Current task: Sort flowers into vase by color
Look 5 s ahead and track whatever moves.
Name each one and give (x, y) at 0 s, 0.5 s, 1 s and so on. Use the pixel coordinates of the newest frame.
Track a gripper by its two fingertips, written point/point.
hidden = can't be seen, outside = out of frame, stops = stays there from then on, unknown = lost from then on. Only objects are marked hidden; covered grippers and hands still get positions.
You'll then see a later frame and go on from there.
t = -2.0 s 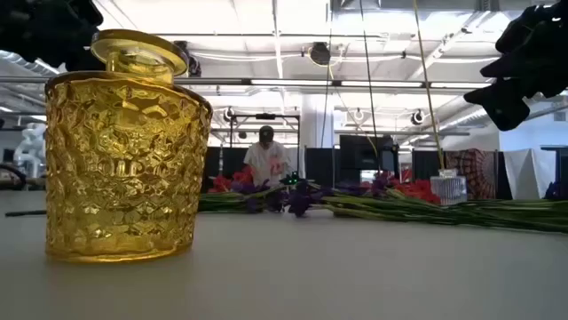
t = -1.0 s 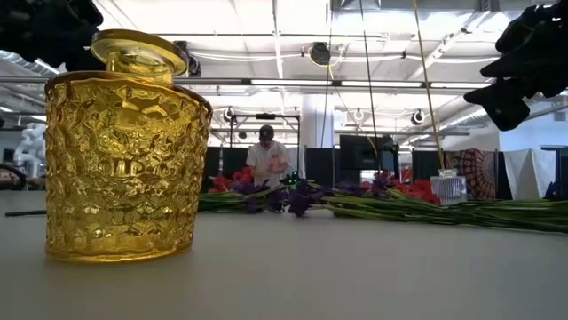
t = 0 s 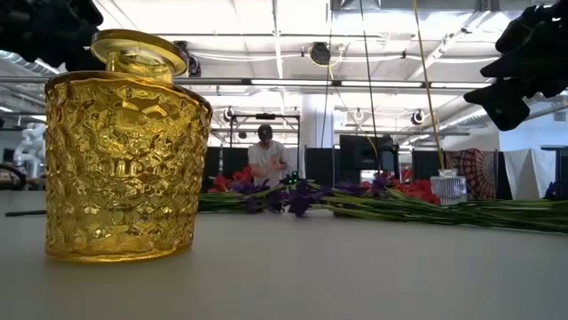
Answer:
robot's left gripper: (127, 63)/(114, 46) (127, 63)/(114, 46) (127, 63)/(114, 46) (132, 60)/(120, 45) (146, 44)/(139, 25) (157, 55)/(156, 38) (166, 103)/(173, 89) (178, 101)/(185, 85) outside outside outside

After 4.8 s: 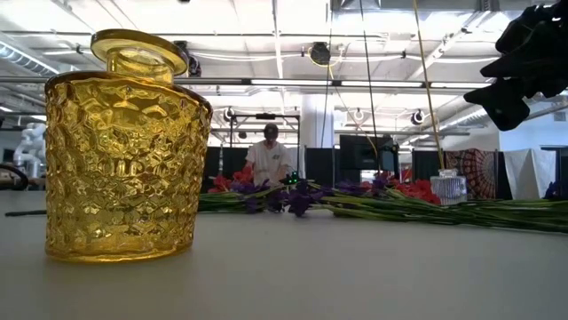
robot's left gripper: outside (187, 36)/(184, 18) (154, 91)/(165, 82) (156, 120)/(170, 114) (112, 146)/(126, 146) (142, 152)/(157, 151) (139, 156)/(158, 155) (128, 168)/(148, 167) (125, 183)/(145, 184) (119, 188)/(138, 190) (134, 197)/(152, 198)

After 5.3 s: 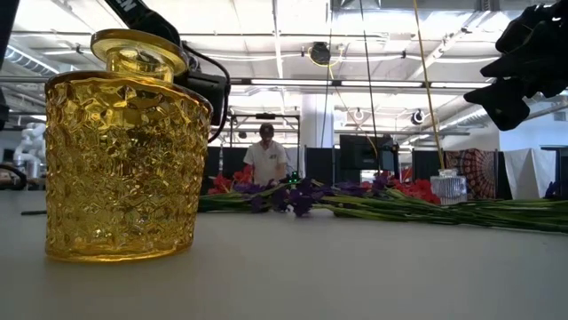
red flower sprig: hidden hidden hidden hidden hidden hidden (202, 92) (245, 52) (271, 16) (274, 8) (274, 6)
robot's left gripper: (136, 198)/(154, 198) (140, 198)/(158, 198) (145, 198)/(157, 198) (151, 199)/(153, 199) (154, 195)/(157, 195) (161, 157)/(165, 157) (192, 103)/(195, 102) (246, 55)/(248, 54) (273, 13)/(275, 11) outside outside

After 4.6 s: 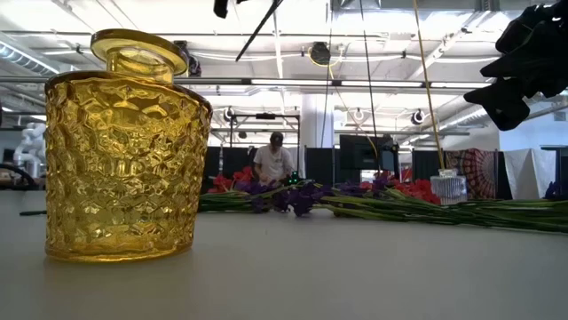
red flower sprig: (273, 7) (274, 6) (274, 5) (273, 4) (274, 5) (294, 5) (303, 5) (307, 5) (306, 4) (315, 4) (317, 4)
robot's right gripper: (481, 75)/(465, 97) (477, 72)/(462, 94) (476, 72)/(462, 95) outside/(451, 26) outside outside outside outside outside outside outside

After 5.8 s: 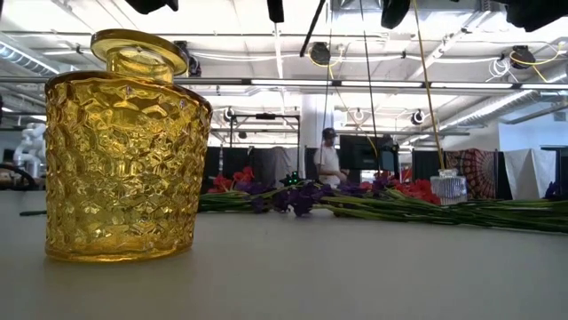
red flower sprig: (320, 4) (327, 6) (340, 9) (361, 15) (383, 20) (409, 42) (423, 62) (430, 76) (429, 81) (428, 85) (427, 91)
robot's left gripper: outside outside outside outside (305, 4)/outside (267, 39)/(273, 33) (245, 60)/(253, 57) stops
robot's right gripper: outside outside outside outside outside (406, 28)/(406, 28) (419, 54)/(420, 54) (429, 76)/(429, 76) (432, 81)/(432, 81) (430, 81)/(430, 81) (421, 94)/(421, 94)

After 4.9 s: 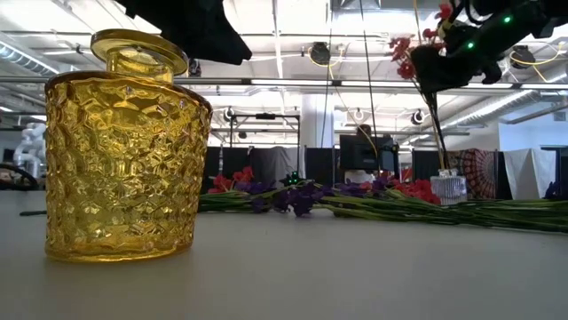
red flower sprig: (428, 89) (423, 98) (412, 111) stops
robot's right gripper: (423, 91)/(423, 91) (418, 100)/(425, 99) (426, 92)/(441, 94) (430, 62)/(434, 79) (439, 50)/(437, 75) (447, 64)/(446, 88) (448, 55)/(445, 81) (440, 44)/(432, 74) (460, 40)/(451, 77) (494, 16)/(480, 63) outside/(518, 35)

